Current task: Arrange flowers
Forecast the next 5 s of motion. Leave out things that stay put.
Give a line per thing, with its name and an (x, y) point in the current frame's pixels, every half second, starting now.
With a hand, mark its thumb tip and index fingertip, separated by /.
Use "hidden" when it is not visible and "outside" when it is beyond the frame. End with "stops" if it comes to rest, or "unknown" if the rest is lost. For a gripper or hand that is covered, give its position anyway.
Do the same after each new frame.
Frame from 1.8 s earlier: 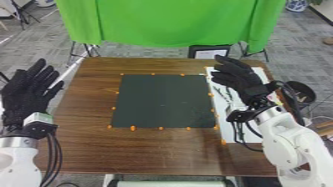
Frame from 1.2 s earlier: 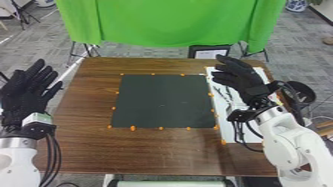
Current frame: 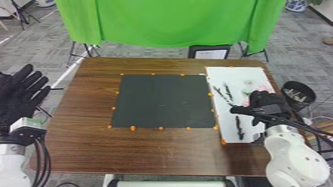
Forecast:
small green leafy sprig: (239, 128) (239, 128) (239, 128) (239, 127) (239, 127) (239, 127) (239, 127) (240, 127) (241, 127) (222, 115) (203, 102)
left hand: (3, 75)/(30, 66) (6, 78)/(31, 69) (8, 80)/(32, 70) (10, 81)/(34, 71) (12, 82)/(35, 73) (13, 82)/(35, 73) (14, 83)/(36, 74) (16, 83)/(38, 74) (17, 84)/(38, 75) (10, 88)/(31, 79) (4, 92)/(24, 82)
right hand: (253, 123)/(231, 110) (246, 131)/(227, 125) (245, 133)/(230, 128) (244, 136)/(234, 132) (243, 138)/(237, 135) (243, 137)/(236, 132) (242, 136)/(234, 132) (242, 136)/(235, 132) (243, 137)/(239, 132) (225, 125)/(220, 120) (206, 112)/(201, 107)

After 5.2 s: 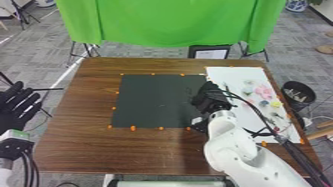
small green leafy sprig: (196, 97) (164, 90) hidden hidden hidden hidden hidden hidden hidden (134, 118) (134, 118)
left hand: (1, 93)/(21, 83) (3, 92)/(19, 82) (10, 88)/(30, 80) (16, 89)/(35, 82) (19, 88)/(39, 82) (14, 89)/(33, 82) (14, 90)/(34, 84) (16, 91)/(36, 86) (18, 93)/(38, 88) (18, 94)/(37, 90) (16, 96)/(34, 92)
right hand: (199, 108)/(193, 102) (157, 102)/(151, 97) (140, 110)/(135, 104) (138, 117)/(133, 111) (137, 119)/(131, 113) (133, 119)/(122, 109) (132, 121)/(121, 113) (133, 123)/(124, 120) (133, 126)/(126, 126) (134, 127)/(126, 127) (140, 109)/(124, 103)

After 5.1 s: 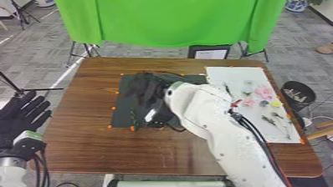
left hand: (15, 97)/(33, 92) (14, 101)/(33, 95) (22, 100)/(41, 93) (27, 98)/(46, 93) (30, 98)/(48, 93) (32, 99)/(50, 93) (26, 102)/(44, 96) (23, 102)/(41, 94) (22, 102)/(41, 95) (23, 104)/(42, 96) (25, 105)/(44, 97)
right hand: (142, 103)/(124, 96) (157, 129)/(145, 128) (142, 139)/(125, 140) (140, 131)/(126, 132) (139, 130)/(126, 131) (139, 129)/(125, 131) (156, 115)/(134, 114) (238, 115)/(218, 112) (283, 123)/(265, 120) (290, 128)/(278, 126) (288, 129)/(283, 126)

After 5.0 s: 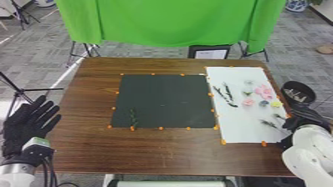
branched green stem with buds: (278, 124) (258, 106) (211, 95) (181, 97) (164, 103) (161, 106) (158, 110) (157, 110) (156, 110) stops
left hand: (25, 105)/(44, 97) (24, 105)/(43, 97) (27, 104)/(46, 96) (35, 102)/(53, 95) (44, 100)/(60, 95) (44, 100)/(60, 95) (44, 100)/(60, 95) (42, 102)/(59, 96) (41, 103)/(58, 97) (40, 104)/(57, 98) (39, 105)/(56, 99)
right hand: (288, 129)/(283, 126) (266, 112)/(259, 107) (214, 102)/(208, 96) (181, 105)/(176, 99) (163, 111)/(158, 105) (163, 113)/(157, 106) (162, 115)/(156, 108) (162, 117)/(151, 109) (162, 118)/(147, 110) (160, 120)/(145, 109) (159, 121)/(144, 109)

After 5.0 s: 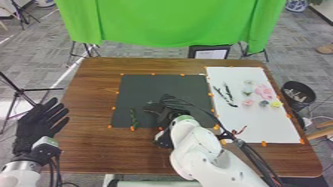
branched green stem with buds: (156, 112) (155, 114) (155, 117) (155, 117) (155, 117) (152, 116) stops
right hand: (159, 121)/(144, 109) (157, 126)/(144, 112) (156, 130)/(141, 117) (156, 133)/(137, 123) (155, 137)/(136, 130) (157, 134)/(139, 127) (159, 132)/(139, 127) (161, 130)/(139, 126) (160, 128)/(140, 123) (164, 124)/(149, 116) (231, 92)/(216, 84)

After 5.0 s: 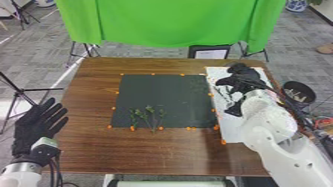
dark green forked sprig: (226, 95) (226, 95) (226, 95) (226, 95) (220, 97) (200, 101) (185, 108) (186, 112) stops
left hand: (35, 106)/(53, 99) (37, 105)/(55, 99) (40, 105)/(56, 99) (43, 106)/(59, 100) (45, 106)/(62, 101) (46, 104)/(63, 98) (47, 96)/(63, 91) (45, 98)/(61, 93) (43, 102)/(59, 96) stops
right hand: (231, 92)/(216, 84) (228, 101)/(214, 96) (228, 103)/(217, 101) (228, 103)/(224, 100) (222, 105)/(217, 100) (204, 108)/(199, 102) (188, 115)/(182, 109) (191, 120)/(185, 115) (194, 121)/(186, 112) (198, 124)/(191, 112) (196, 127)/(188, 118)

